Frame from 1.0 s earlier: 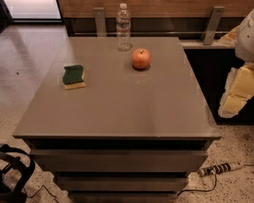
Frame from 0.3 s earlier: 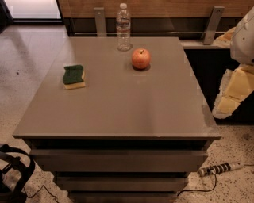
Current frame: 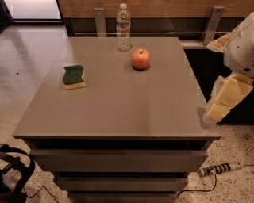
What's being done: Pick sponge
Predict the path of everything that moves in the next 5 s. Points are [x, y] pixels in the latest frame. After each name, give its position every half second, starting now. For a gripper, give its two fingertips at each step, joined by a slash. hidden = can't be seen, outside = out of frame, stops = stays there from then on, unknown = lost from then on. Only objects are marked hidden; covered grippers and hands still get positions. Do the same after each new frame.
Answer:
white gripper with yellow fingers: [207, 121]/[208, 46] [179, 124]/[186, 55] [146, 121]/[161, 62] [134, 113]/[154, 58] [120, 111]/[143, 58] [103, 108]/[129, 58] [91, 103]/[118, 56] [83, 99]/[113, 59] [74, 98]/[106, 63] [66, 96]/[98, 65] [58, 95]/[90, 67]

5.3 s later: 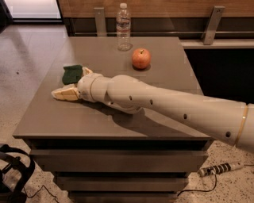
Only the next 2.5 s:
green and yellow sponge: [73, 77] [68, 78] [65, 79] [65, 75] [67, 65] [67, 57]
white gripper with yellow fingers: [53, 94]/[84, 69] [56, 90]/[77, 72] [56, 88]/[74, 73] [56, 84]/[74, 69] [58, 75]/[76, 58] [59, 69]/[78, 51]

